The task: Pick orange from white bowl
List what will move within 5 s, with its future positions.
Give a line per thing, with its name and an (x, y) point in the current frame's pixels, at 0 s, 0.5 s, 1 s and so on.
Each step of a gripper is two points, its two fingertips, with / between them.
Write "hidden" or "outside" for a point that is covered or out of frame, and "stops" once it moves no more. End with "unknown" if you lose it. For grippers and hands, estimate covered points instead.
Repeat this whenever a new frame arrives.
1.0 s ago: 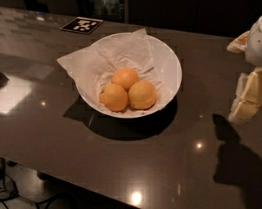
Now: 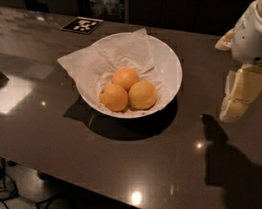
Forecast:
robot gripper with yellow fingers: (226, 120)/(217, 47) (220, 120)/(206, 49) (207, 118)/(195, 49) (189, 114)/(179, 50) (172, 109)/(165, 56) (166, 105)/(164, 52) (155, 99)/(158, 50) (146, 95)/(152, 50) (140, 96)/(149, 53) (138, 98)/(147, 56) (137, 101)/(145, 60)

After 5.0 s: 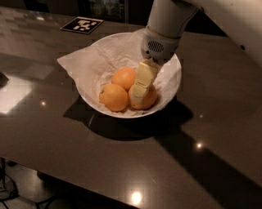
yellowish orange: (142, 95) (142, 95) (142, 95) (142, 95) (142, 95) (143, 95) (143, 95) (145, 90) (146, 84) (147, 79) (151, 72)
robot gripper with yellow fingers: (137, 101)/(145, 60) (135, 101)/(144, 61) (135, 102)/(144, 62) (136, 103)/(145, 64) (137, 105)/(146, 67) (137, 107)/(146, 72) (138, 109)/(146, 82) (139, 104)/(147, 78) (141, 99)/(149, 74) (143, 93)/(150, 67) (148, 89)/(154, 60)

